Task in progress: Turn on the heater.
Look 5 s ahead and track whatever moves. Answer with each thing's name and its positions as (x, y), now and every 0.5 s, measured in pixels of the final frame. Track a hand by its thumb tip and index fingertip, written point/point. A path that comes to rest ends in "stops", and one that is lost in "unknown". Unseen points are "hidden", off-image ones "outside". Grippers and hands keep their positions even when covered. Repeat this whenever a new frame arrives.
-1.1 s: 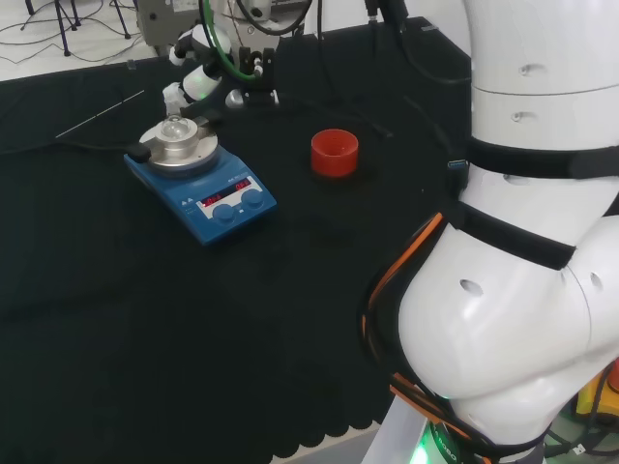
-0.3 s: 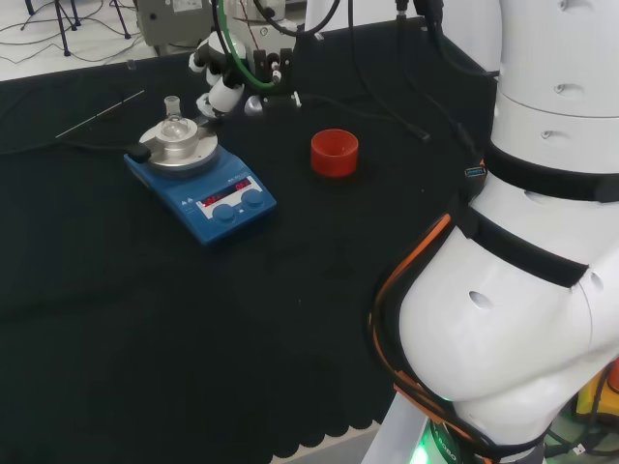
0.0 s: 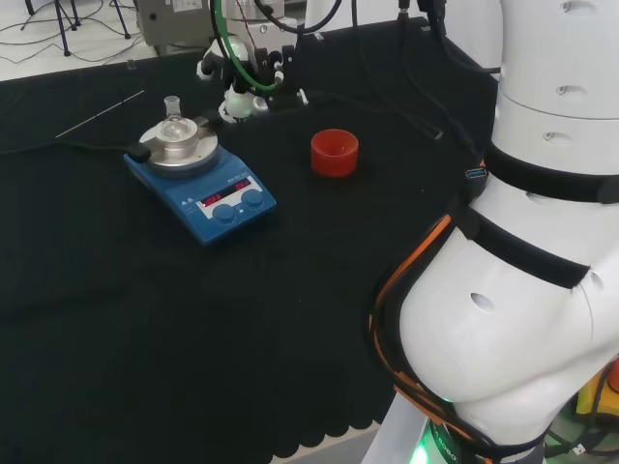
five-fingered robot hand: (227, 114)/(204, 72) (239, 130)/(216, 97) (250, 154)/(224, 131) (258, 171)/(229, 149) (261, 187)/(227, 165) (257, 205)/(224, 188) (254, 211)/(221, 193) (257, 215)/(224, 198) (258, 216)/(225, 201) stops

